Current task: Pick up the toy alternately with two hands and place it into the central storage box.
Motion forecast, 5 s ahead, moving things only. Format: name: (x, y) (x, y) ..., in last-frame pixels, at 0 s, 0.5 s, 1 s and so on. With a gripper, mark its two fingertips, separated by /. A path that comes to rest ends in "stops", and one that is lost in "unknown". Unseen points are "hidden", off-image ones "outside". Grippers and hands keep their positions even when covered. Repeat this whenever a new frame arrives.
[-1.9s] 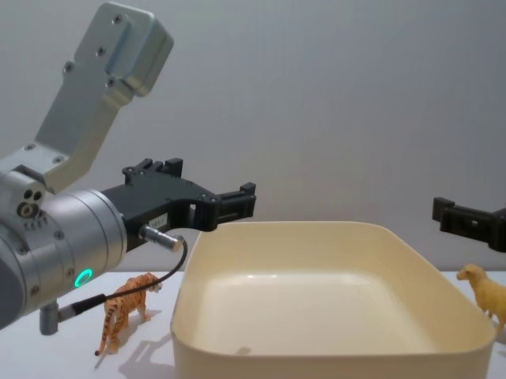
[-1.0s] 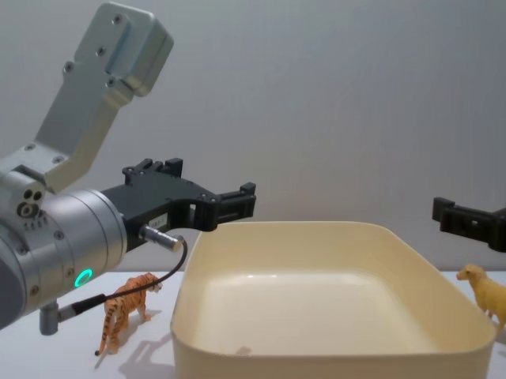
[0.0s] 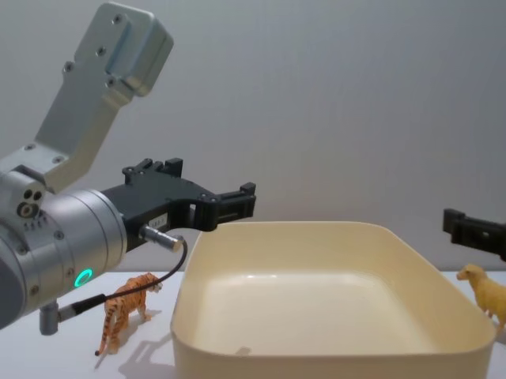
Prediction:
black toy bear: hidden hidden hidden hidden hidden hidden hidden hidden hidden (431, 133) (381, 228)
robot's right gripper: (447, 215)/outside (502, 244)/outside outside outside outside outside outside outside (496, 128)/outside (407, 129)/(424, 128) (352, 187)/(372, 184)

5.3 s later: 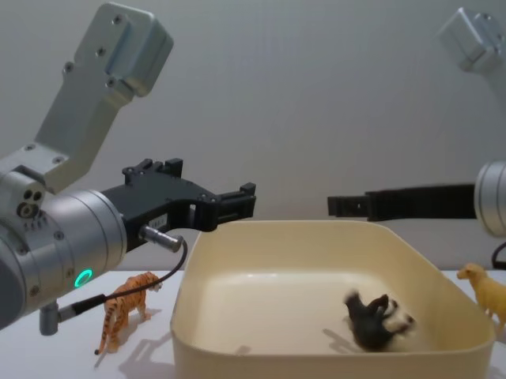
yellow toy sheep: (490, 295) (490, 295) (490, 295) (490, 295) (490, 295) (489, 296) (486, 296) (483, 297) (473, 259) (460, 211) (428, 195)
robot's right gripper: (332, 202)/(367, 196) (332, 206)/(387, 197) (413, 203)/(473, 195) (478, 221)/outside (495, 264)/outside (479, 285)/outside (458, 300)/outside (461, 303)/(493, 296) (470, 288)/(492, 283) (466, 219)/(488, 214) (414, 179)/(434, 173)

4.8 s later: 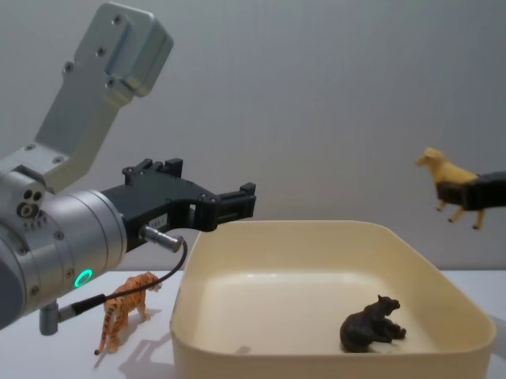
black toy bear: (370, 326) (370, 326) (378, 330) (383, 333) stops
yellow toy sheep: (453, 182) (391, 213) (300, 255) (256, 276) stops
robot's left gripper: (174, 170)/(242, 193) (174, 170)/(242, 193) (174, 170)/(242, 193) (174, 170)/(242, 193) (164, 170)/(233, 191) (95, 196)/(166, 209) (93, 224)/(156, 244) (102, 257)/(159, 278) (84, 272)/(141, 286) (91, 297)/(143, 312) (102, 308)/(133, 318)
robot's right gripper: (440, 187)/(461, 181) (374, 190)/(392, 185) (330, 212)/(364, 200) (354, 191)/(404, 176) (412, 170)/(466, 157) (431, 162)/(486, 150) (437, 160)/(493, 148) stops

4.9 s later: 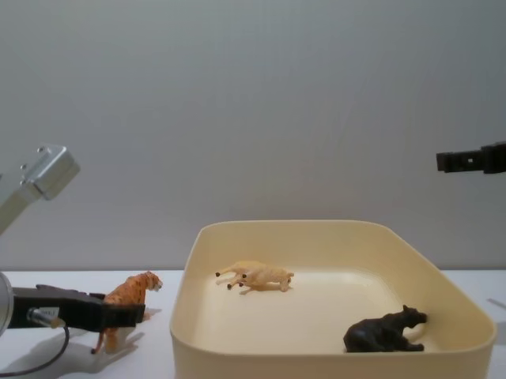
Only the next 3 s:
orange striped toy tiger: (126, 304) (123, 299) (148, 246) (174, 193) (204, 181) (241, 231) (277, 281)
robot's left gripper: (100, 306)/(135, 317) (109, 307)/(125, 312) (110, 237)/(125, 241) (144, 175)/(159, 179) (202, 168)/(214, 174) (249, 177)/(260, 184) (258, 177)/(283, 195)

